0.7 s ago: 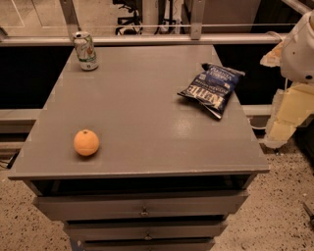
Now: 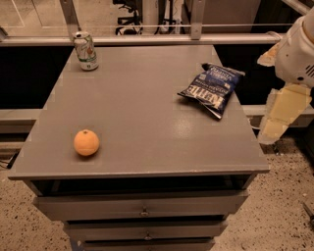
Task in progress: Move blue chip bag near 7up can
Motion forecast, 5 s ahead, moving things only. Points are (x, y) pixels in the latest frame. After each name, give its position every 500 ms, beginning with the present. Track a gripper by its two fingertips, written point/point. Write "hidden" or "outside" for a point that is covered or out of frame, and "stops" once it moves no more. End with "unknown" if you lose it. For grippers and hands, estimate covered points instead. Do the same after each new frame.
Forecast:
blue chip bag: (212, 89) (212, 89) (212, 89) (212, 89) (212, 89) (208, 88) (204, 84) (201, 79) (199, 71) (188, 63) (161, 61)
robot gripper with yellow fingers: (265, 141)/(259, 61) (244, 129)/(251, 61) (227, 119)/(241, 64) (212, 111)/(228, 69) (198, 103)/(216, 74) (197, 99)/(209, 80) (199, 91)/(204, 82) (200, 84)/(203, 79) (198, 77)/(201, 72) (188, 69)/(190, 64) (161, 66)/(164, 61)

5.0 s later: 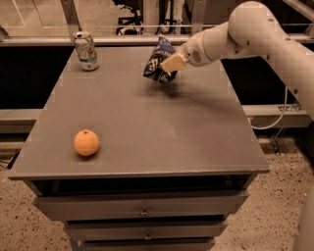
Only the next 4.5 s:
blue chip bag: (161, 61) (140, 58) (125, 58) (115, 59) (108, 60) (108, 62) (111, 62) stops
robot gripper with yellow fingers: (161, 66)/(164, 61) (140, 63)/(143, 58) (125, 63)/(127, 58) (114, 64)/(117, 59) (108, 65)/(111, 59) (103, 68)/(109, 55) (102, 71)/(112, 49) (107, 70)/(120, 41) (126, 66)/(142, 31) (142, 64)/(158, 26)

